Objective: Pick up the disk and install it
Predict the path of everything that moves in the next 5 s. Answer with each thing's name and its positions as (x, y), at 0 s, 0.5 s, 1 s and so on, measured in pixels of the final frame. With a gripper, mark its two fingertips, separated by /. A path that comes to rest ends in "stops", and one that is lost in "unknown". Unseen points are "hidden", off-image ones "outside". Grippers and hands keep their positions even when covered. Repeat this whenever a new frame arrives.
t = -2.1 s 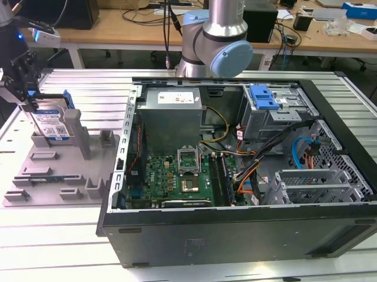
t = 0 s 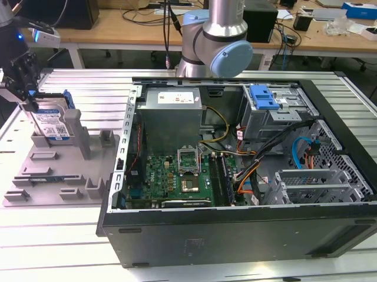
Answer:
hard disk in blue caddy: (54, 120) (54, 119) (53, 118) (53, 117) (52, 115) (50, 111) (47, 106) (45, 102) (43, 98) (41, 94) (39, 88)
gripper: (41, 105)/(36, 113) (41, 106)/(36, 113) (41, 106)/(36, 113) (40, 104)/(36, 111) (38, 101)/(34, 109) (36, 97)/(32, 105) (34, 92)/(29, 100) (32, 87)/(27, 95) (29, 83)/(24, 90) (26, 77)/(21, 85) (24, 72)/(18, 79)

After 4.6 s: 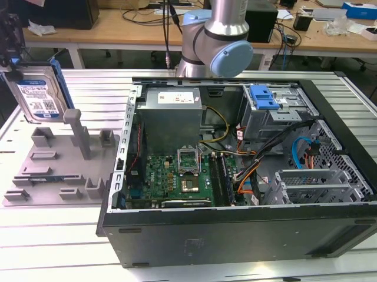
hard disk in blue caddy: (41, 93) (38, 87) (35, 81) (33, 75) (30, 69) (27, 64) (24, 58) (21, 52) (20, 49) (21, 51) (23, 53)
gripper: (26, 76)/(20, 83) (23, 70)/(17, 78) (20, 65)/(14, 72) (17, 59)/(11, 66) (13, 50)/(6, 57) (10, 45)/(3, 51) (7, 38)/outside (4, 32)/outside stops

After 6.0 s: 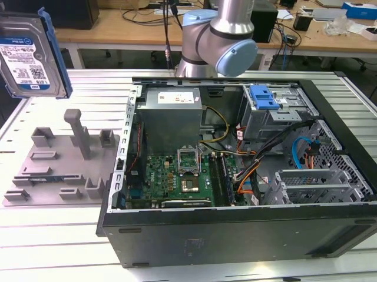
hard disk in blue caddy: (27, 56) (34, 58) (40, 61) (50, 63) (60, 66) (72, 69) (85, 70) (98, 71) (111, 72) (130, 75) (153, 80)
gripper: (9, 34)/(2, 41) (16, 36)/(8, 43) (22, 38)/(15, 46) (31, 41)/(24, 48) (42, 43)/(36, 51) (56, 45)/(50, 53) (68, 46)/(63, 54) (80, 44)/(75, 52) (102, 46)/(98, 55) (120, 49)/(118, 58) (142, 53)/(140, 62)

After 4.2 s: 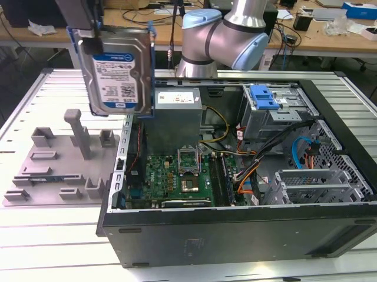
hard disk in blue caddy: (116, 72) (139, 77) (161, 81) (177, 85) (197, 90) (217, 96) (233, 100) (248, 104) (264, 107) (267, 108) (267, 108)
gripper: (109, 47)/(106, 56) (126, 50)/(124, 59) (149, 55)/(148, 64) (166, 58)/(166, 68) (180, 62)/(181, 71) (201, 67)/(203, 77) (220, 71)/(223, 82) (241, 75)/(245, 86) (253, 77)/(259, 88) stops

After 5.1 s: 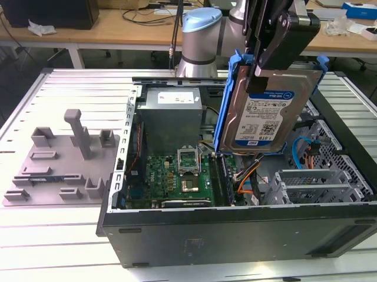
hard disk in blue caddy: (267, 108) (267, 108) (267, 108) (267, 108) (268, 109) (271, 109) (274, 110) (278, 112) (284, 113) (294, 116) (306, 119)
gripper: (253, 77)/(259, 89) (253, 77)/(259, 89) (253, 77)/(259, 88) (253, 77)/(259, 88) (254, 76)/(260, 88) (256, 79)/(262, 91) (260, 80)/(265, 92) (264, 81)/(270, 93) (268, 82)/(275, 94) (277, 84)/(284, 96) (290, 87)/(298, 99)

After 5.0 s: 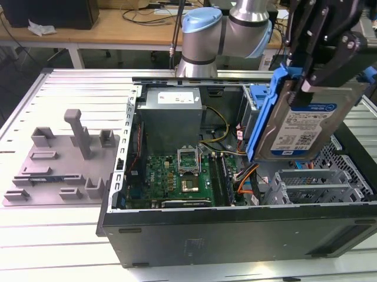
hard disk in blue caddy: (306, 119) (316, 121) (329, 124) (345, 126) (350, 128) (352, 128) (352, 128) (353, 129) (353, 129) (352, 131) (351, 132)
gripper: (290, 87)/(298, 99) (303, 89)/(312, 102) (318, 92)/(328, 105) (332, 93)/(343, 107) (339, 94)/(350, 108) (341, 94)/(352, 108) (341, 94)/(352, 108) (342, 95)/(353, 108) (341, 96)/(353, 110) (340, 98)/(351, 111) (339, 99)/(350, 113)

